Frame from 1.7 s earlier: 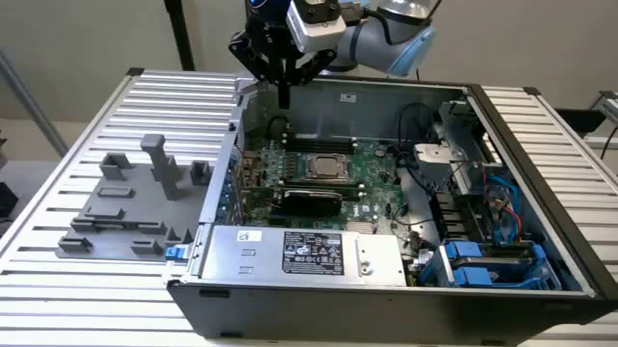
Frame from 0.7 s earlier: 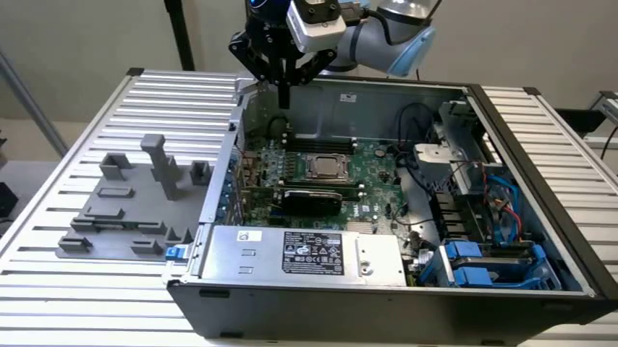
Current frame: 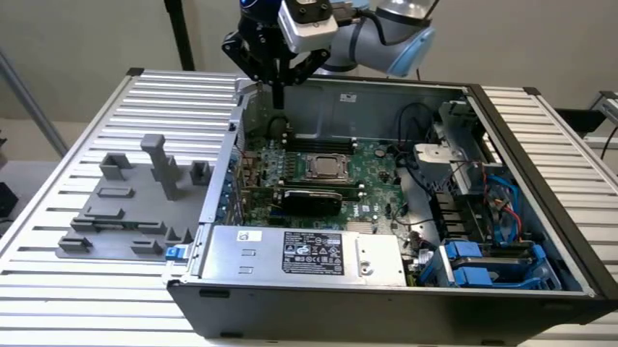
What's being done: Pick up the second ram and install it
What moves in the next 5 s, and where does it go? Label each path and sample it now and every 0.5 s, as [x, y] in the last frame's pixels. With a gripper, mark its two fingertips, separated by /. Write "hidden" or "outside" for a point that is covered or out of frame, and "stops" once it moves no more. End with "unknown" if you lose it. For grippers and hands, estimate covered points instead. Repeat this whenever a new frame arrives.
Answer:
gripper: [281, 105]/[281, 105] [265, 107]/[264, 107] [248, 109]/[247, 109] [231, 111]/[231, 111] [214, 114]/[214, 114] [198, 118]/[198, 118] [181, 121]/[181, 121] [164, 125]/[164, 125] [146, 129]/[146, 129] [129, 134]/[128, 134] [111, 139]/[111, 139]

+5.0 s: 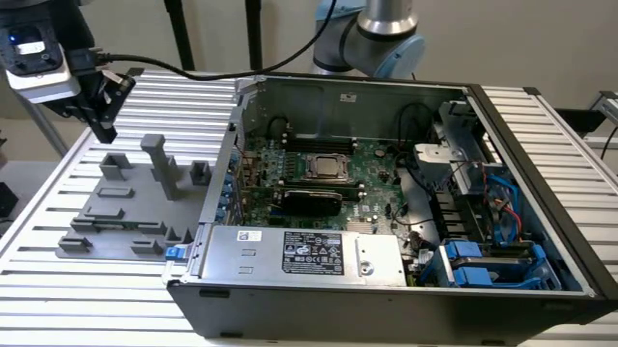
gripper: [111, 139]/[111, 139] [95, 144]/[95, 144] [82, 148]/[81, 148] stops

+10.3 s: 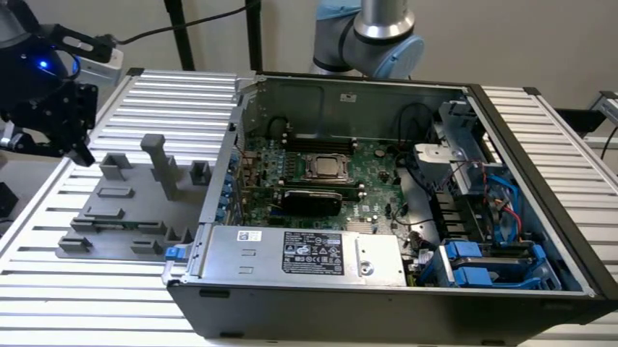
gripper: [86, 163]/[86, 163] [88, 165]/[87, 165] [90, 166]/[89, 167] [95, 170]/[95, 171] [98, 175]/[98, 175] [101, 179]/[101, 179] [105, 181]/[102, 186] [110, 181]/[101, 195] [111, 187]/[103, 201] [112, 193]/[104, 208] [114, 200]/[105, 215]

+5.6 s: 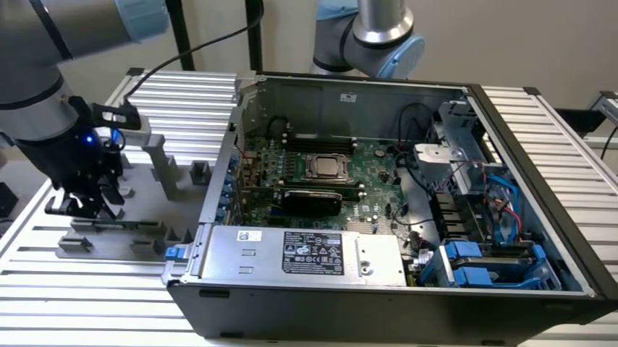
gripper: [117, 204]/[109, 219] [119, 208]/[111, 222] [121, 211]/[113, 226] [123, 214]/[116, 229] [124, 215]/[117, 230] [124, 216]/[117, 231] stops

